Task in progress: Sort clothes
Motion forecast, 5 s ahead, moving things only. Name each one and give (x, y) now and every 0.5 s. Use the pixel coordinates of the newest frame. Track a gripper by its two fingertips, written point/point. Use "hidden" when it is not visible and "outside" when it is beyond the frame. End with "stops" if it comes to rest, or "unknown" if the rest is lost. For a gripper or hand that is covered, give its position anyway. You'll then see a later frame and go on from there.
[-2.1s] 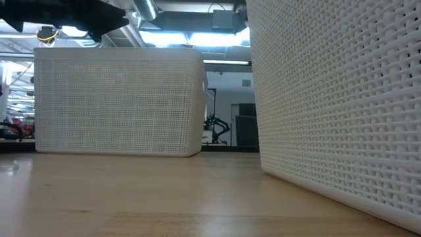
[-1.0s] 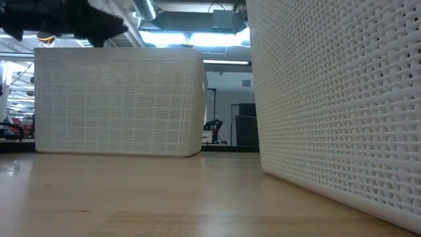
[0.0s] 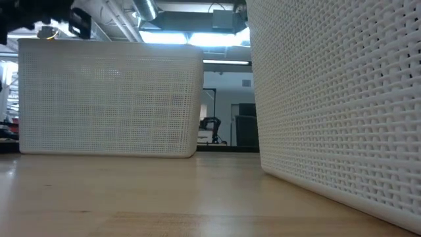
white woven plastic basket: (111, 99) (114, 100) (119, 102) stops
black robot gripper: (76, 2)/(71, 0) outside (93, 38)/(90, 35) (106, 58)/(104, 55) (105, 59)/(103, 56) (104, 59)/(102, 56) (103, 61)/(101, 59) stops

